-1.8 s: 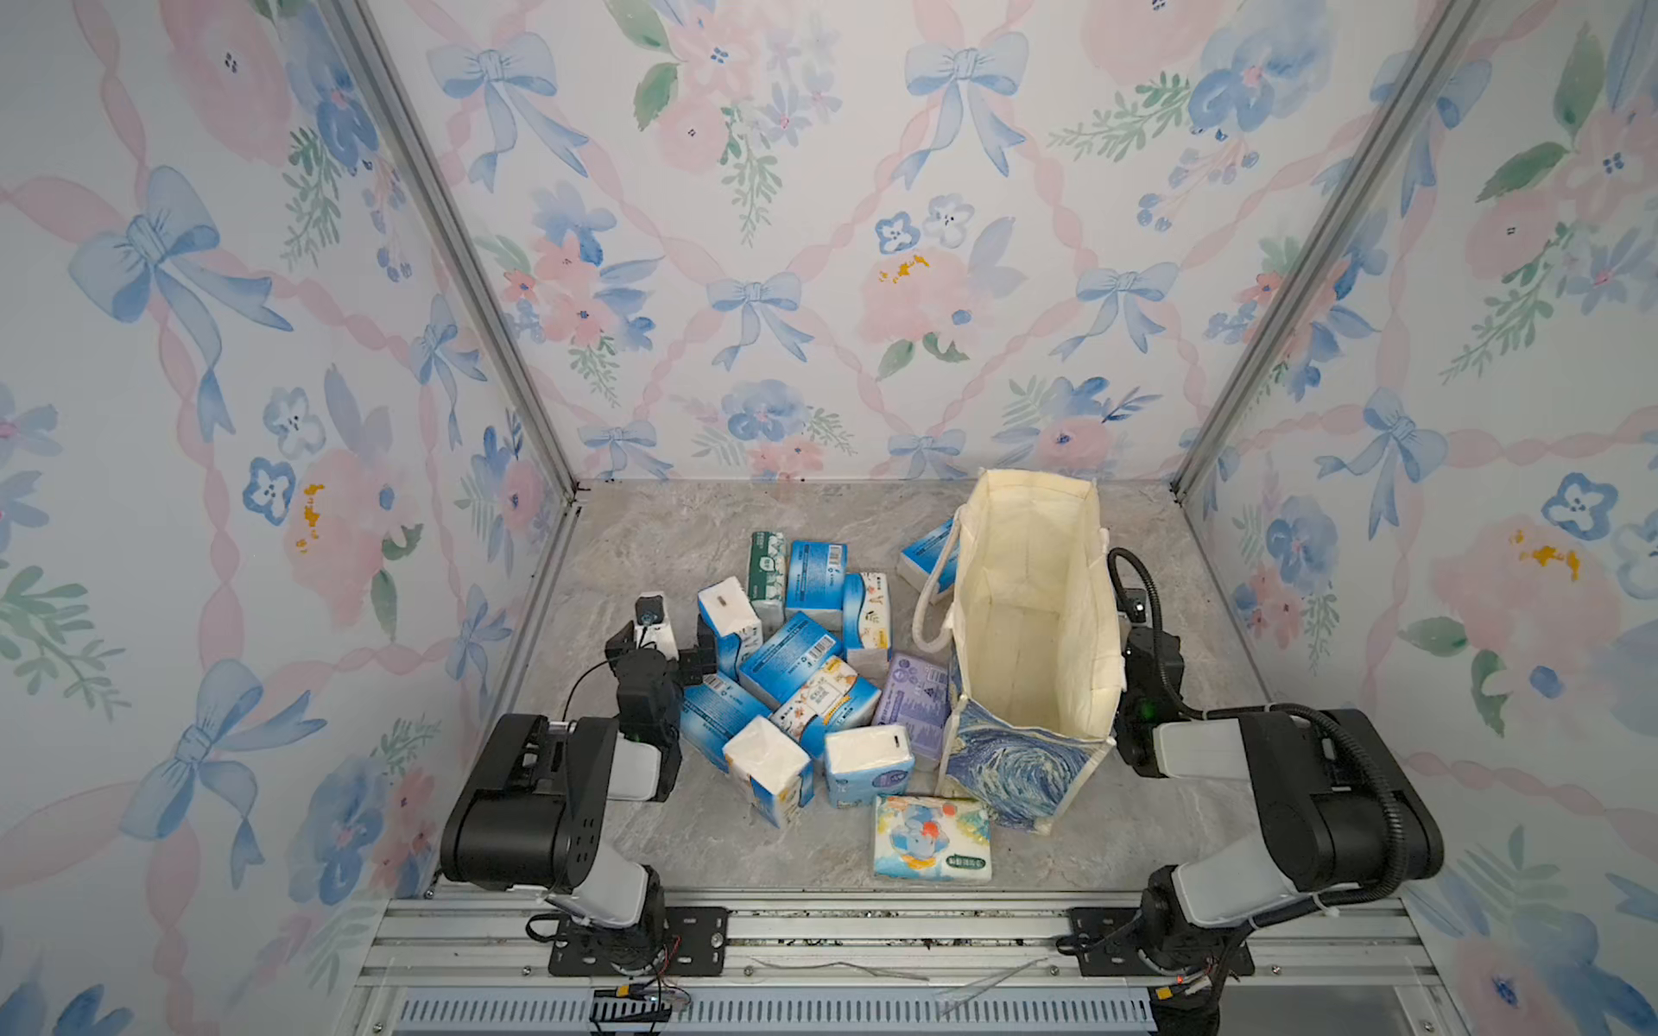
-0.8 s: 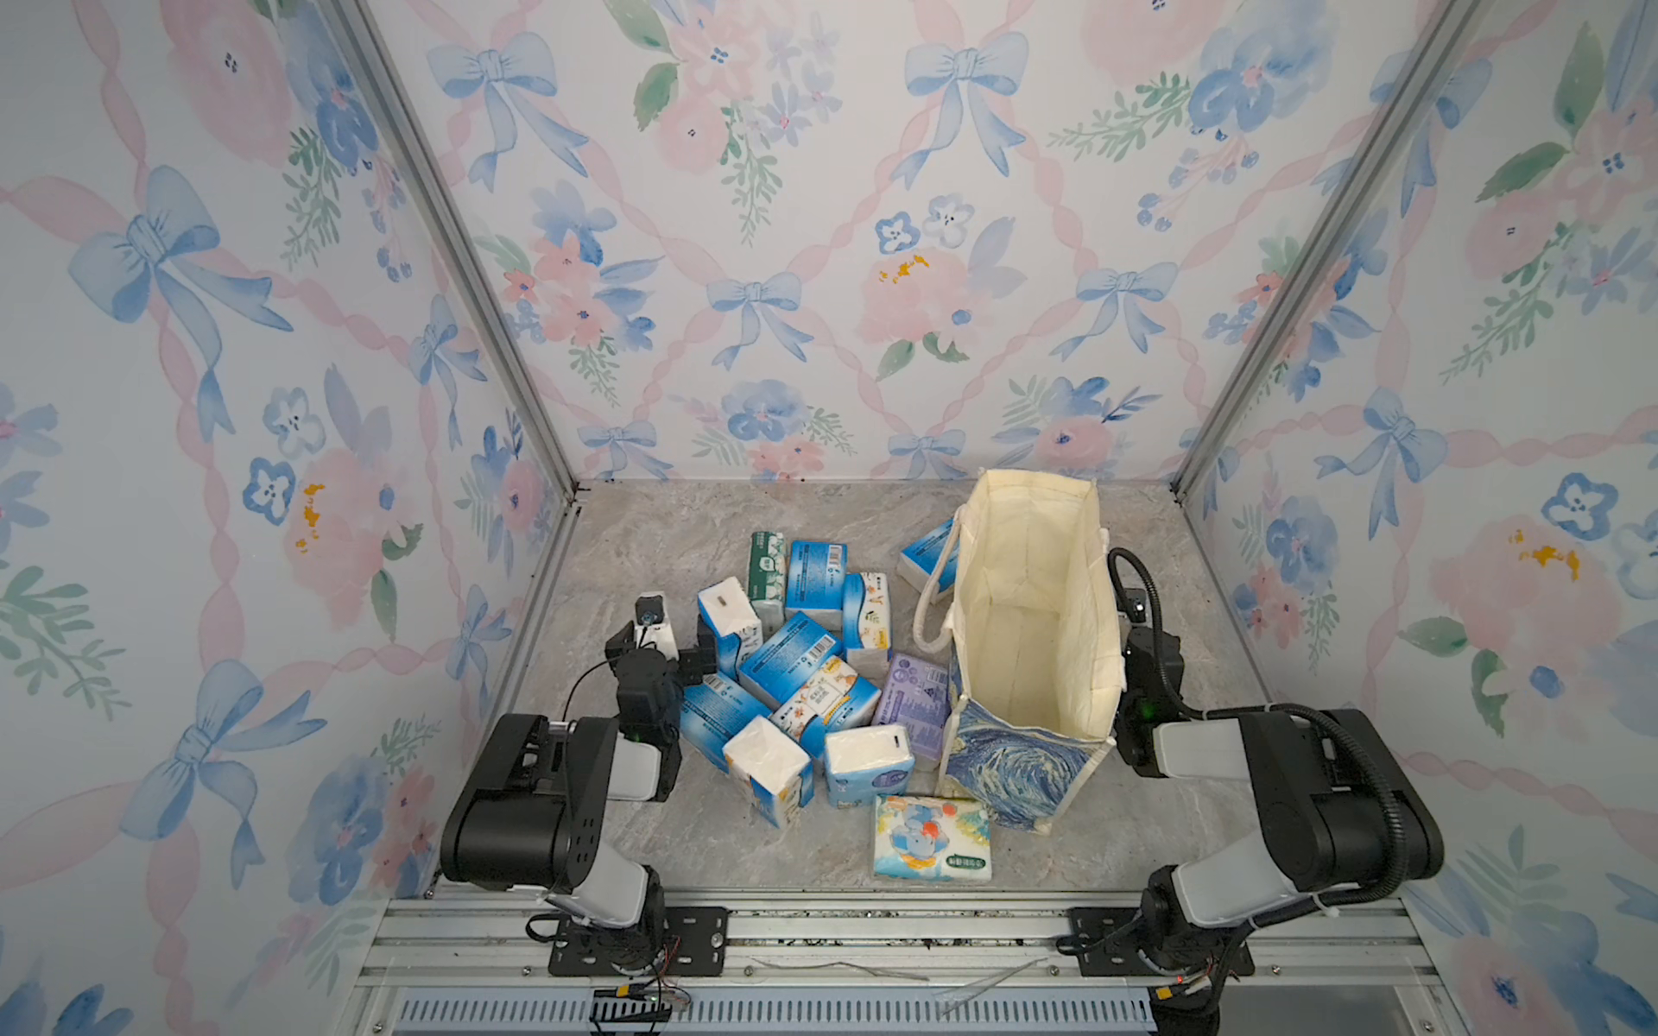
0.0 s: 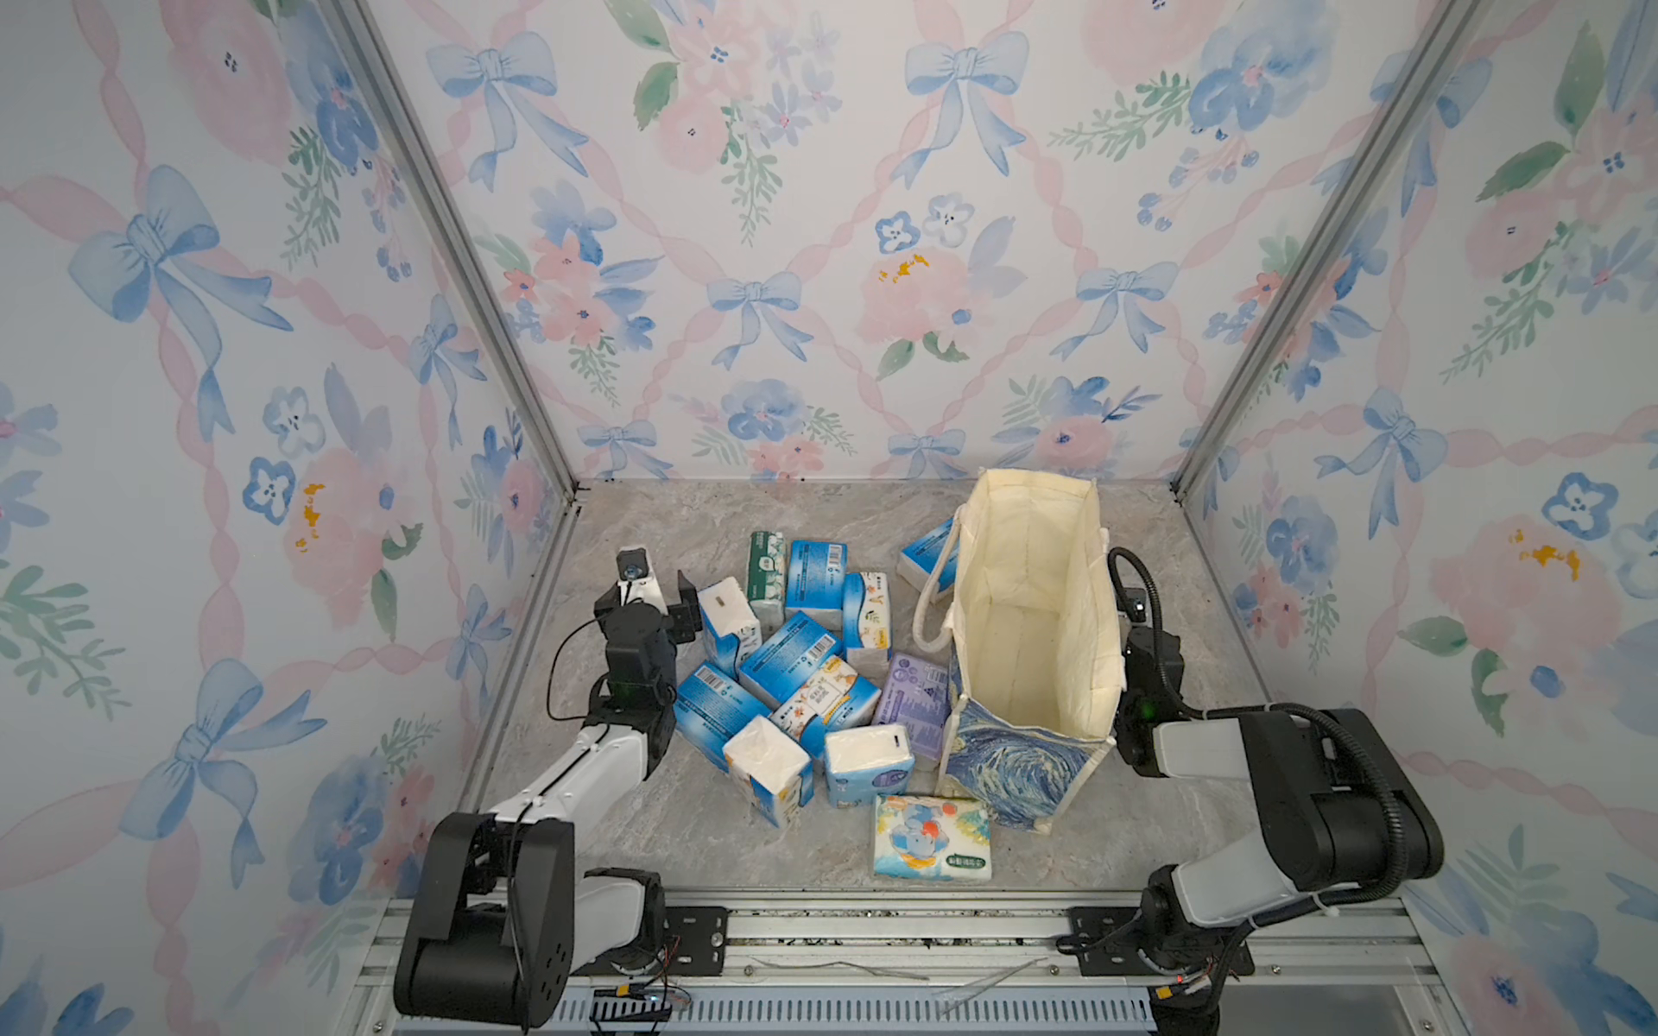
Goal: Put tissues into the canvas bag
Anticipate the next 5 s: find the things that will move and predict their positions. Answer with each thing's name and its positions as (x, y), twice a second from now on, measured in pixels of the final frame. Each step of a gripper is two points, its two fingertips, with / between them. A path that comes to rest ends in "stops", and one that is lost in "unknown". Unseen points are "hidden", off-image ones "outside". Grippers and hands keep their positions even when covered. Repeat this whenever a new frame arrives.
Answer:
blue and white tissue pack: (731, 624) (731, 624) (731, 624) (731, 624) (731, 624) (726, 592) (720, 549) (897, 499) (1060, 502) (1034, 536) (1014, 563)
robot's left gripper: (625, 582)/(680, 574) (657, 542)/(722, 533) (687, 596)/(749, 584) (703, 617)/(762, 606) (704, 624)/(758, 615) (717, 618)/(737, 615) (712, 542)/(736, 539) (868, 456)/(892, 466) (1037, 495)/(1057, 508) (1008, 543)/(1028, 555) (1006, 552)/(1025, 564)
robot's right gripper: (1071, 618)/(1132, 620) (1070, 618)/(1131, 619) (1070, 618)/(1131, 619) (1070, 618)/(1131, 619) (1070, 618)/(1131, 619) (1070, 618)/(1131, 619) (1070, 618)/(1131, 619) (1070, 618)/(1131, 619) (1070, 618)/(1131, 619) (1070, 618)/(1132, 619) (1119, 593)/(1177, 604)

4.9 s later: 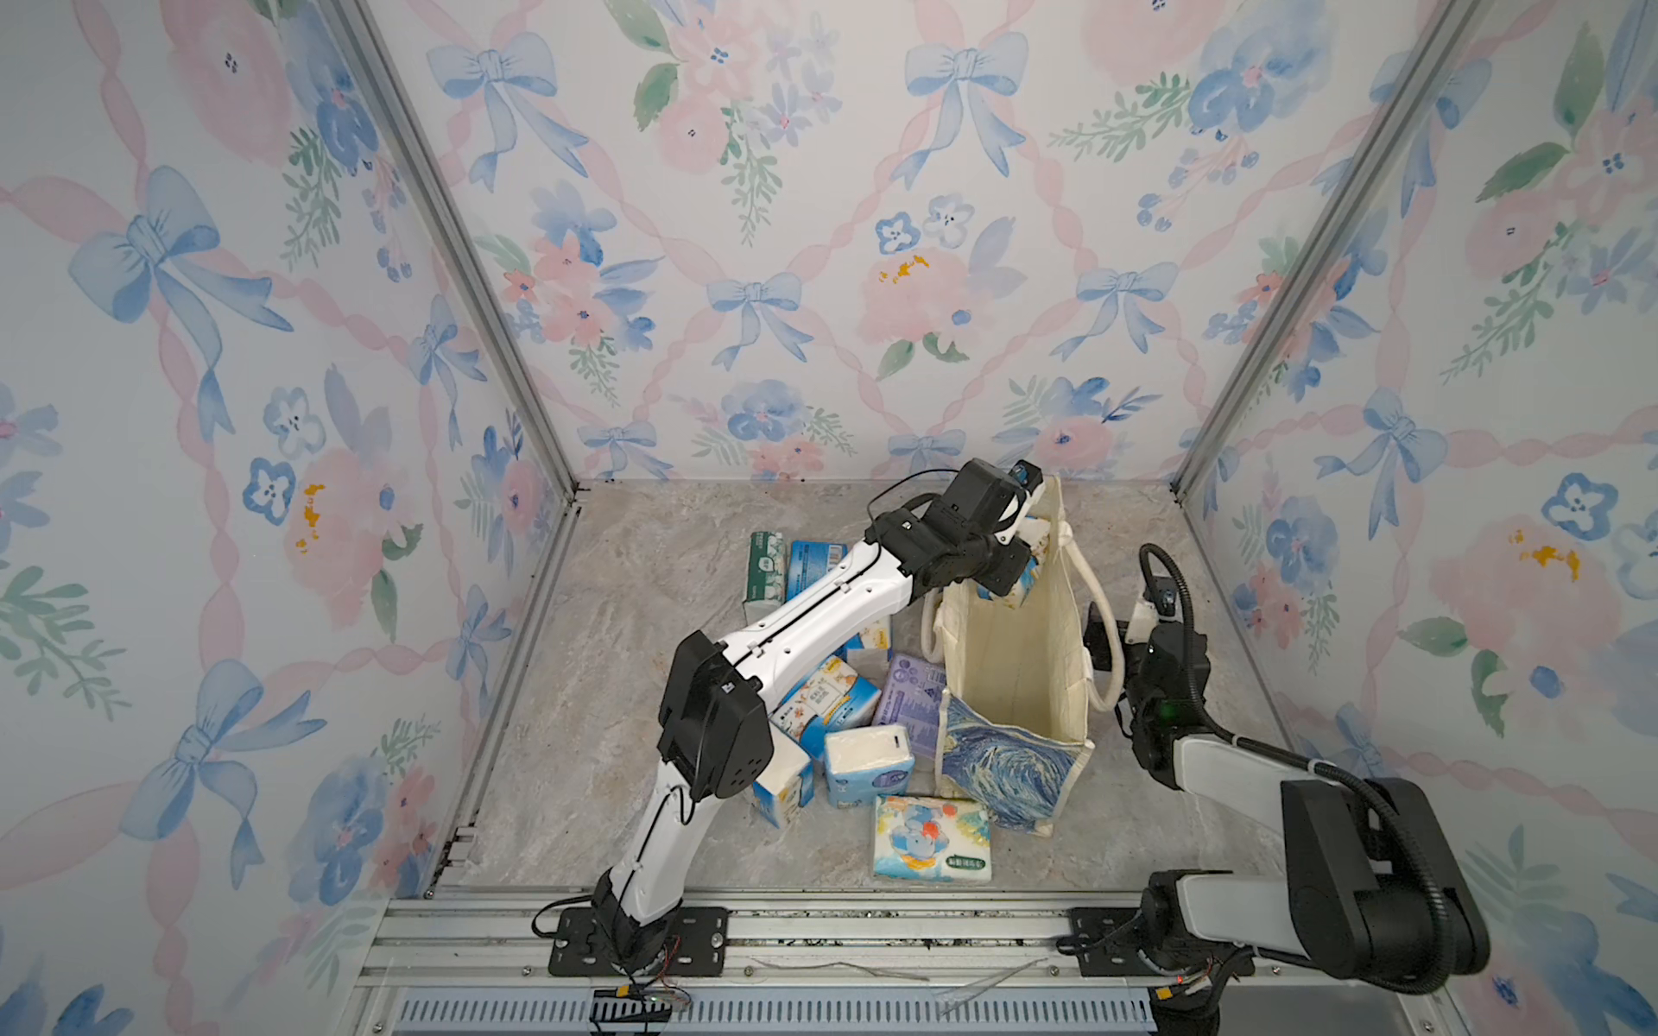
cream canvas bag with blue print: (1018, 655) (1024, 657) (1026, 659) (1032, 659) (1036, 658) (1036, 658) (1036, 658) (1036, 636) (1041, 611) stops
blue and white tissue pack: (1013, 562) (1018, 568) (1018, 596) (1021, 633) (1026, 647) (1026, 647) (1026, 647) (1020, 629) (1017, 602) (1009, 593) (1003, 593)
robot's left gripper: (1007, 550)/(1027, 561) (1010, 558)/(1030, 570) (1010, 554)/(1040, 573) (1013, 541)/(1049, 564) (981, 484)/(1021, 507) (947, 516)/(986, 533) (968, 542)/(992, 552) (986, 537)/(986, 537) (1005, 528)/(1006, 528) (980, 529)/(992, 533) (944, 518)/(979, 530)
robot's right gripper: (1098, 599)/(1156, 605) (1236, 602)/(1298, 642) (1206, 553)/(1262, 579) (1122, 556)/(1162, 569) (1098, 576)/(1126, 583) (1097, 588)/(1126, 594) (1097, 589)/(1123, 594) (1103, 566)/(1105, 566) (1114, 521)/(1114, 521) (1107, 499)/(1132, 505) (1108, 495)/(1147, 502)

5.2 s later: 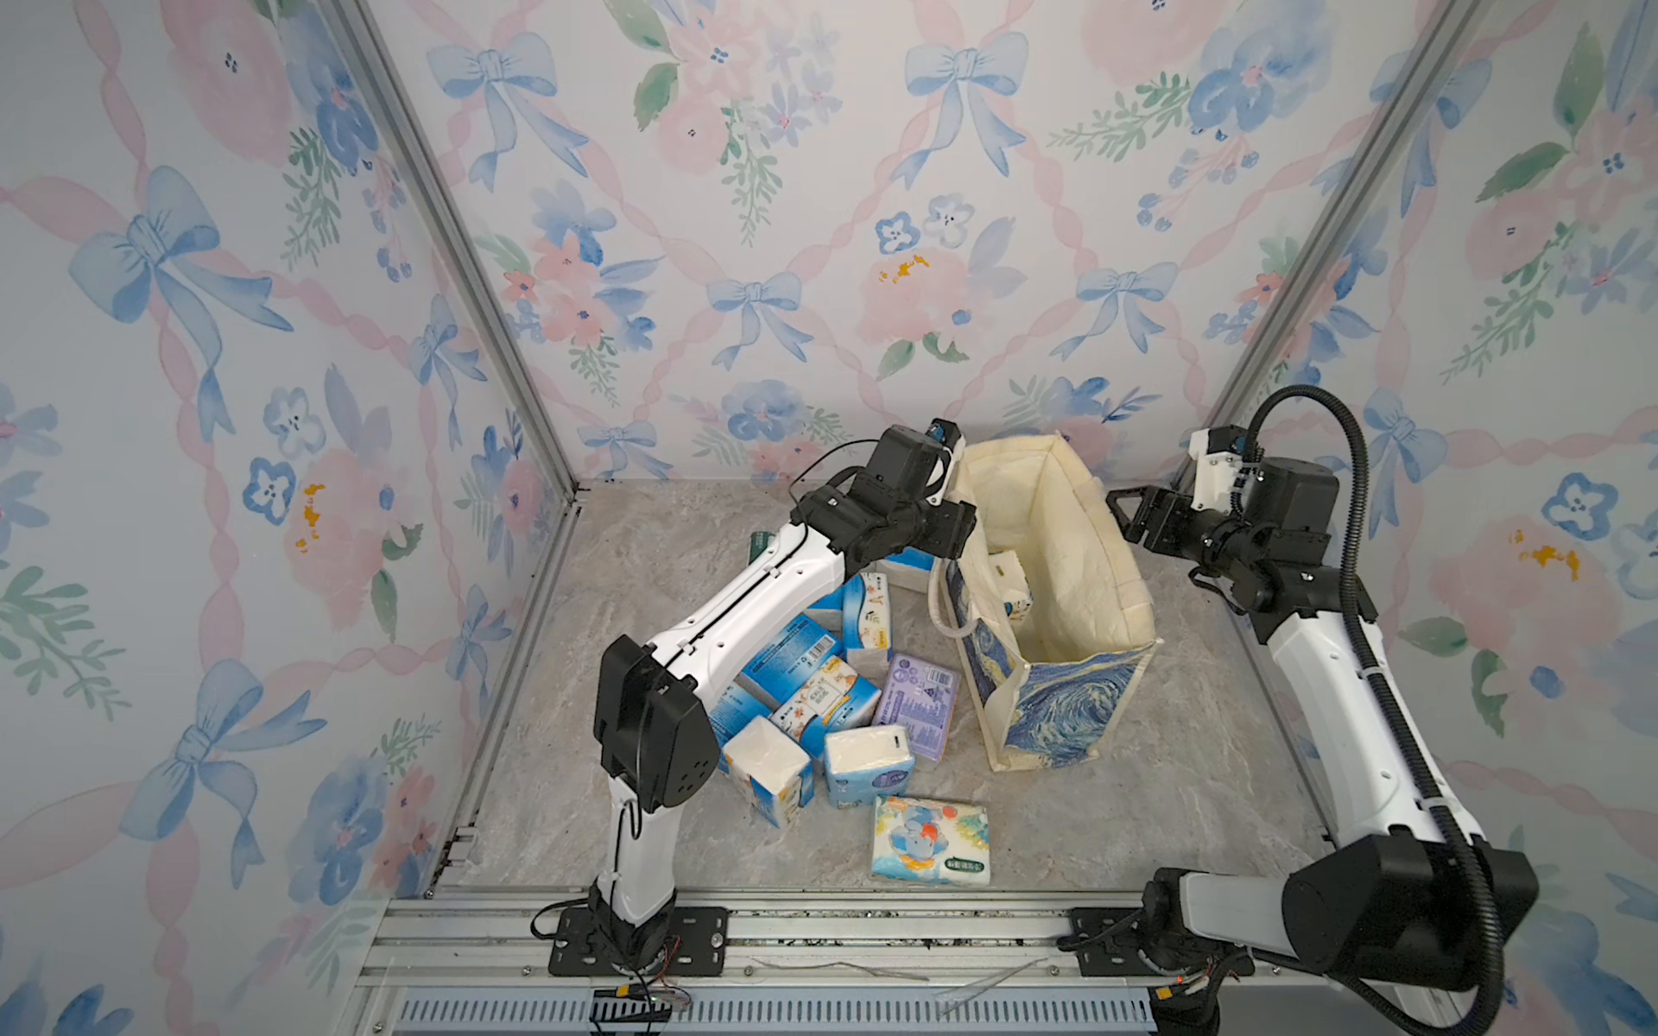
green floral tissue pack: (767, 575) hidden hidden (767, 575) (767, 575) (761, 561) (809, 493) (961, 470) (1036, 512) (1045, 563) (1044, 583)
robot's left gripper: (930, 509)/(974, 524) (814, 497)/(875, 508) (731, 552)/(788, 550) (735, 561)/(782, 555) (751, 575)/(787, 570) (756, 571)/(772, 569) (791, 492)/(808, 493) (948, 463)/(966, 472) (1034, 505)/(1050, 511) (1032, 503)/(1067, 514) (1017, 506)/(1054, 520)
robot's right gripper: (1111, 494)/(1153, 500) (1117, 504)/(1164, 509) (1122, 520)/(1172, 522) (1115, 531)/(1163, 535) (1113, 535)/(1161, 539) (1113, 536)/(1161, 541) (1111, 540)/(1159, 545) (1109, 546)/(1156, 554) (1105, 555)/(1148, 564) (1106, 557)/(1134, 563) (1111, 558)/(1129, 561)

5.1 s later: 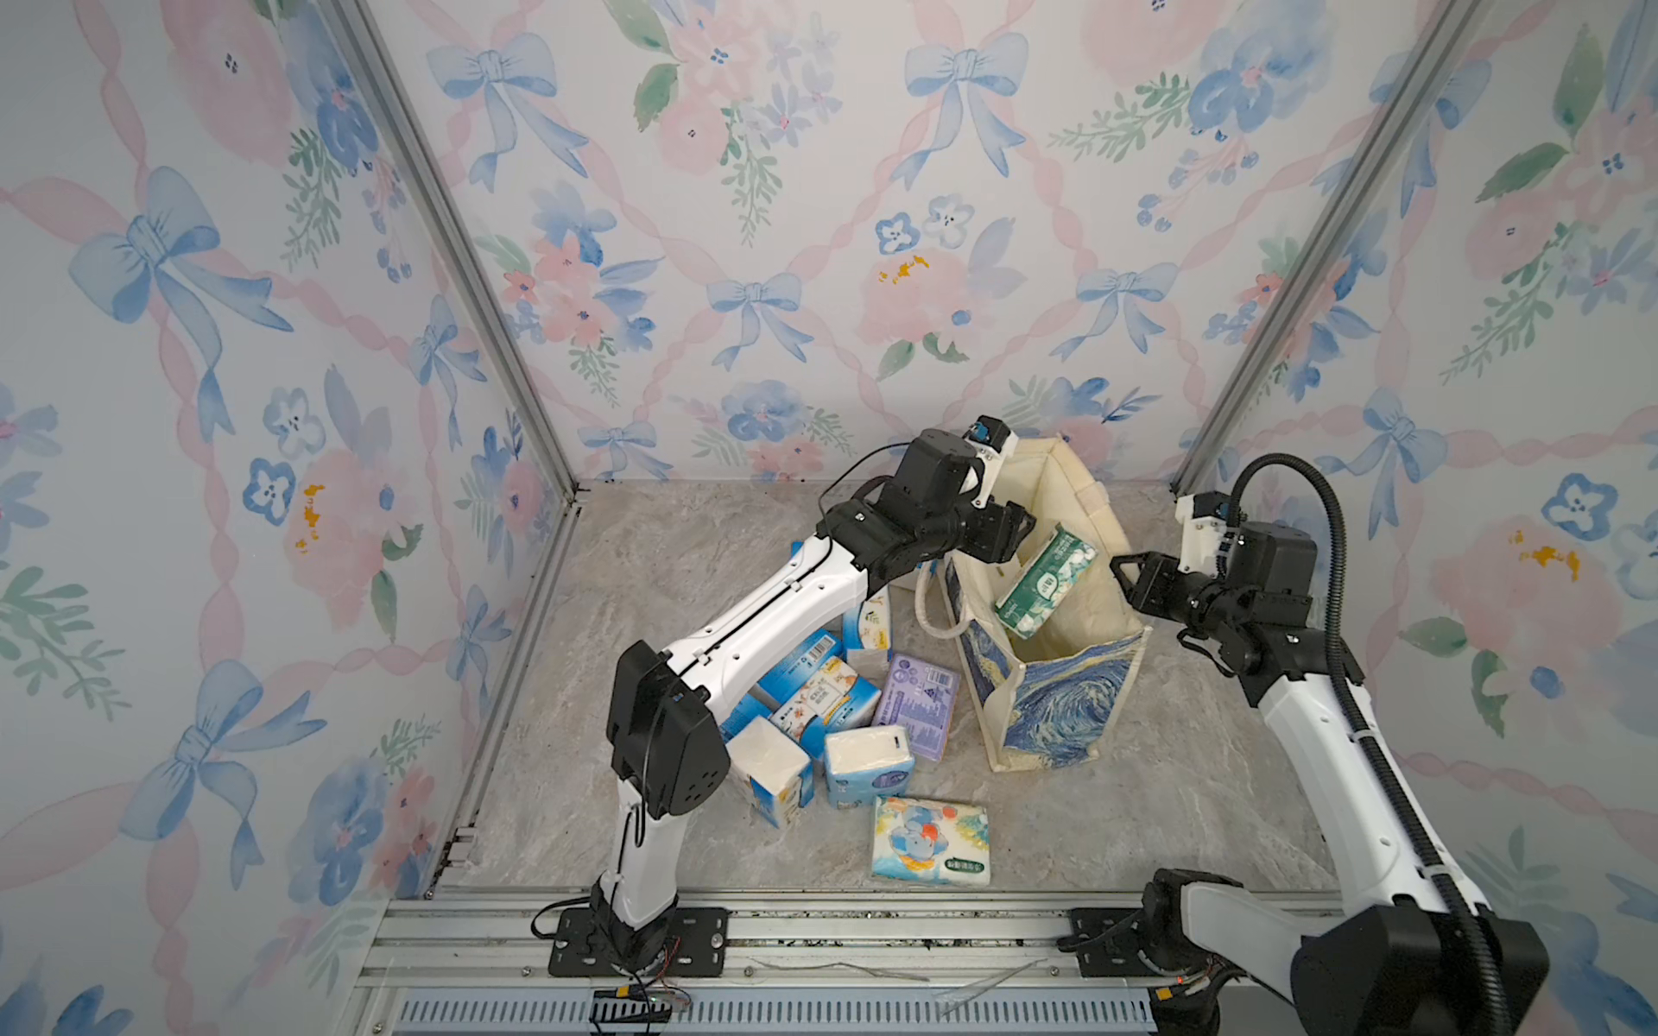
green floral tissue pack: (1044, 583) (1044, 583) (1045, 583) (1047, 585) hidden (1016, 635) stops
robot's left gripper: (994, 507)/(1033, 522) (929, 510)/(966, 522) (934, 530)/(967, 539) (962, 533)/(962, 533) (974, 513)/(974, 513) (959, 509)/(959, 509) (931, 496)/(967, 508) (834, 511)/(901, 529) (819, 585)/(881, 592) (836, 615)/(891, 620) (845, 620)/(898, 627)

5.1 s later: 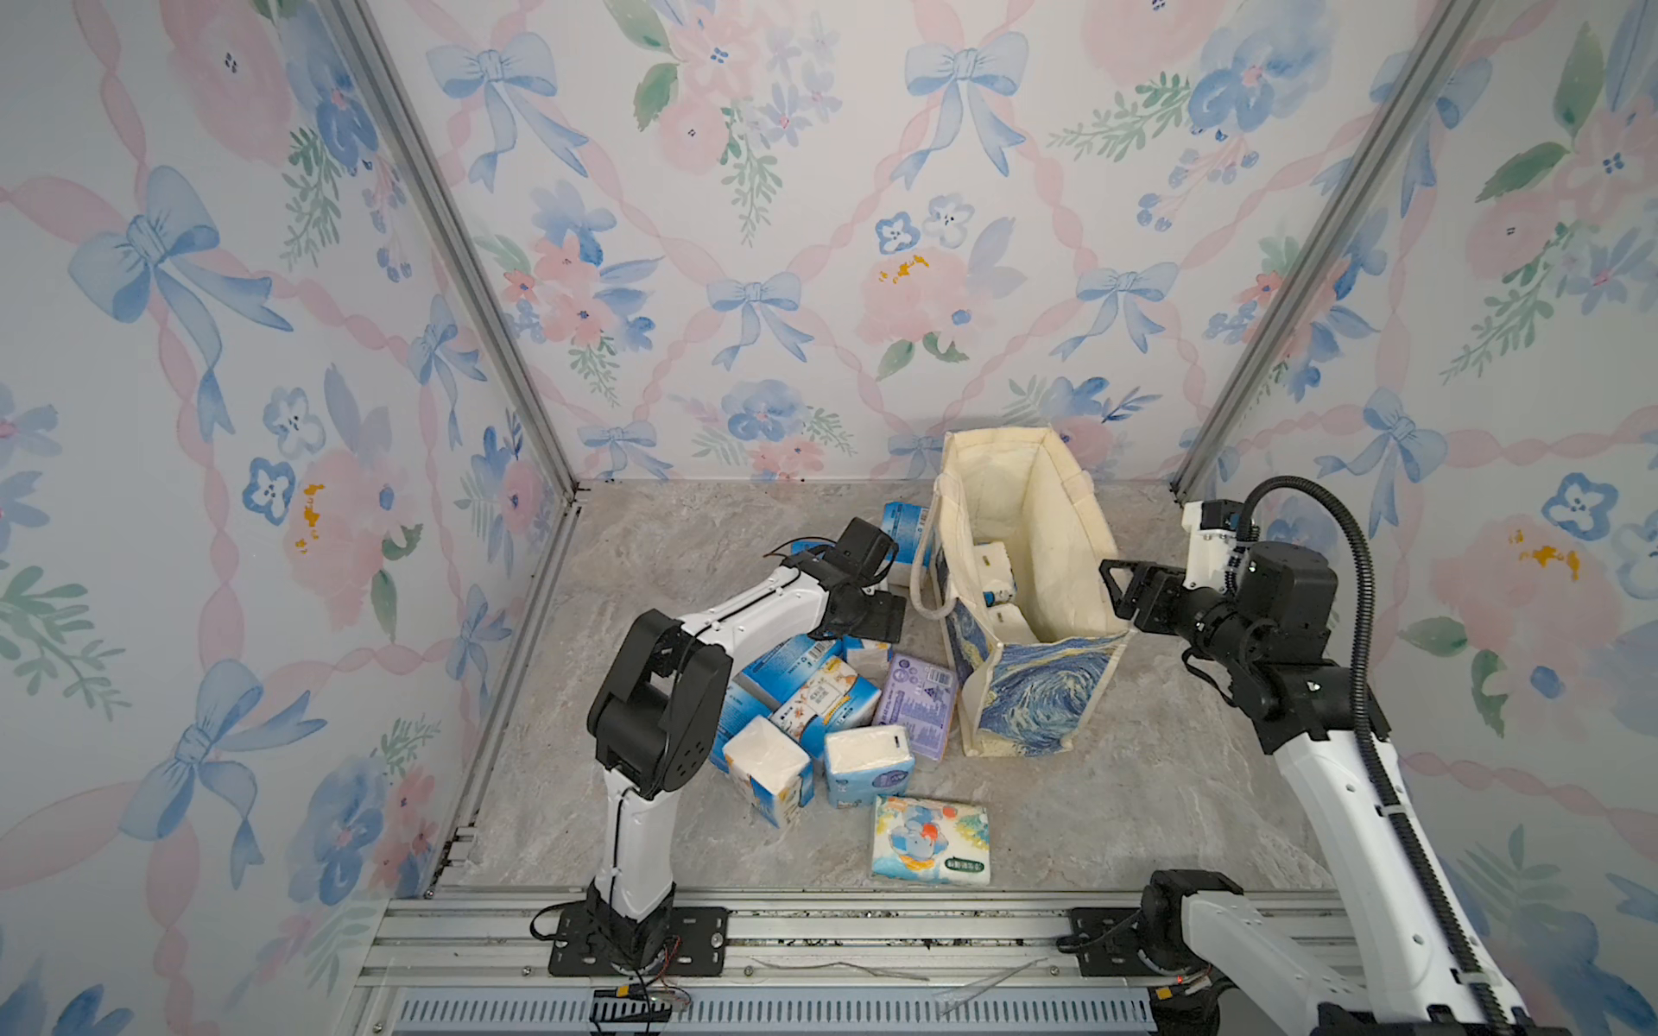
blue and white tissue pack: (865, 619) (863, 623) (872, 527) (912, 444) (1005, 473) (1012, 512) (995, 523) stops
robot's left gripper: (846, 620)/(897, 627) (852, 620)/(886, 625) (832, 541)/(854, 543) (914, 421)/(940, 428) (989, 482)/(1011, 488) (989, 499)/(1034, 512) (974, 478)/(1016, 493) (884, 513)/(919, 523) (807, 555)/(849, 561) (770, 542)/(818, 542) (769, 543)/(816, 543)
robot's right gripper: (1103, 563)/(1147, 567) (1105, 563)/(1150, 567) (1106, 561)/(1150, 566) (1107, 561)/(1150, 565) (1106, 561)/(1150, 565) (1103, 561)/(1146, 566) (1102, 561)/(1145, 566) (1103, 569)/(1148, 569) (1030, 625)/(1065, 586) (908, 765)/(920, 698) (879, 785)/(889, 714)

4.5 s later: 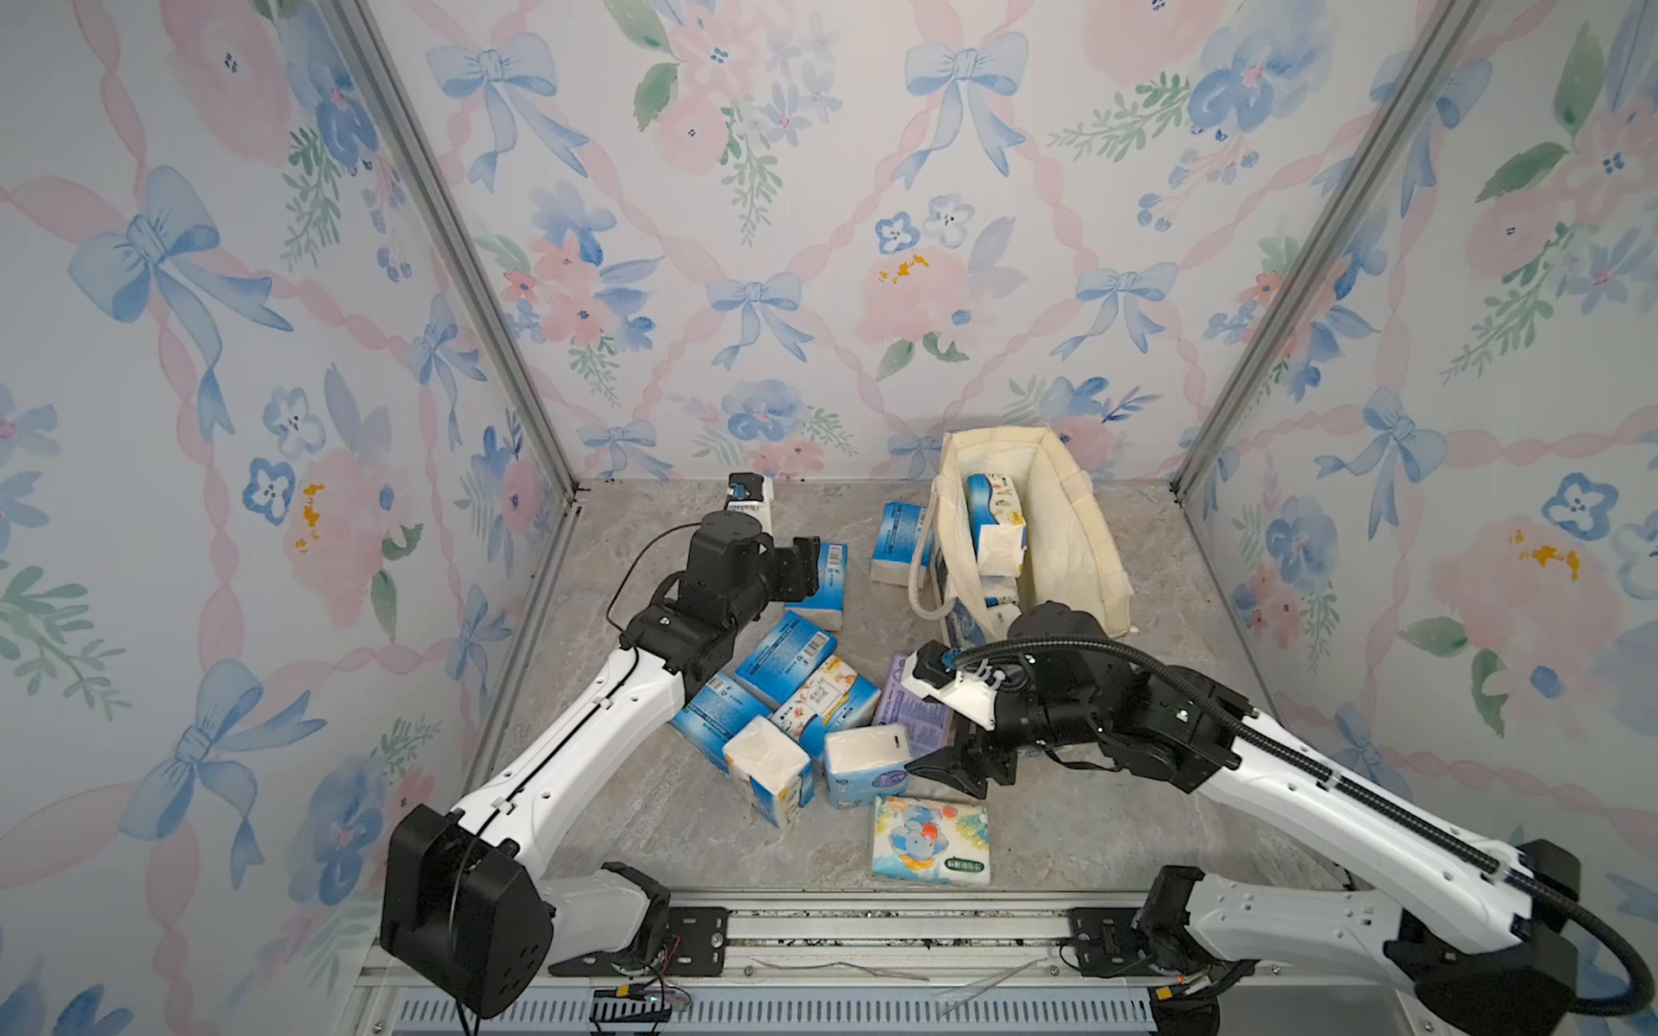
light blue tissue pack with purple logo: (868, 764) (868, 764) (868, 764) (867, 764) (866, 762) (855, 733) (885, 621) (984, 562) (1064, 551) (1047, 559) (1029, 568)
robot's right gripper: (908, 765)/(920, 698) (879, 785)/(889, 714) (859, 779)/(866, 711) (856, 787)/(859, 728) (856, 775)/(858, 745) (855, 739)/(858, 708) (901, 657)/(915, 623) (1061, 512)/(1098, 494) (1047, 560)/(1076, 552) (1023, 579)/(1055, 568) (1017, 568)/(1067, 552)

